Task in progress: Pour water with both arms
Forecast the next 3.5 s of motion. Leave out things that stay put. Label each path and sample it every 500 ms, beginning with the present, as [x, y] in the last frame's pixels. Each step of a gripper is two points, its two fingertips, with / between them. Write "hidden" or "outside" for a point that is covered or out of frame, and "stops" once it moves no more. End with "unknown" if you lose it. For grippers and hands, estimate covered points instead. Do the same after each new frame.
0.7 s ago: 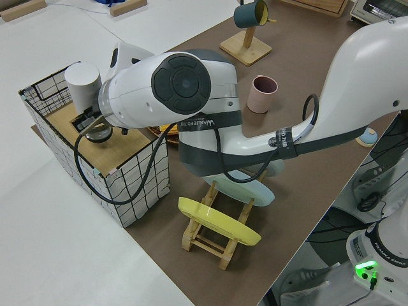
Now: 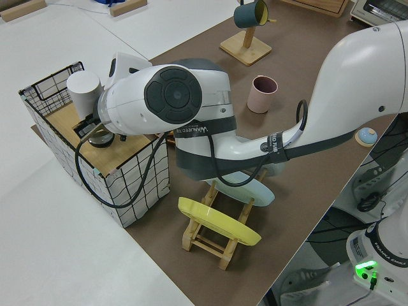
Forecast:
robot's left gripper: [104, 109]/[81, 124] [104, 110]/[81, 125] [108, 103]/[74, 126] [120, 109]/[86, 131] [143, 117]/[107, 140] [189, 78]/[156, 102] [224, 49]/[196, 67] [246, 30]/[221, 45]

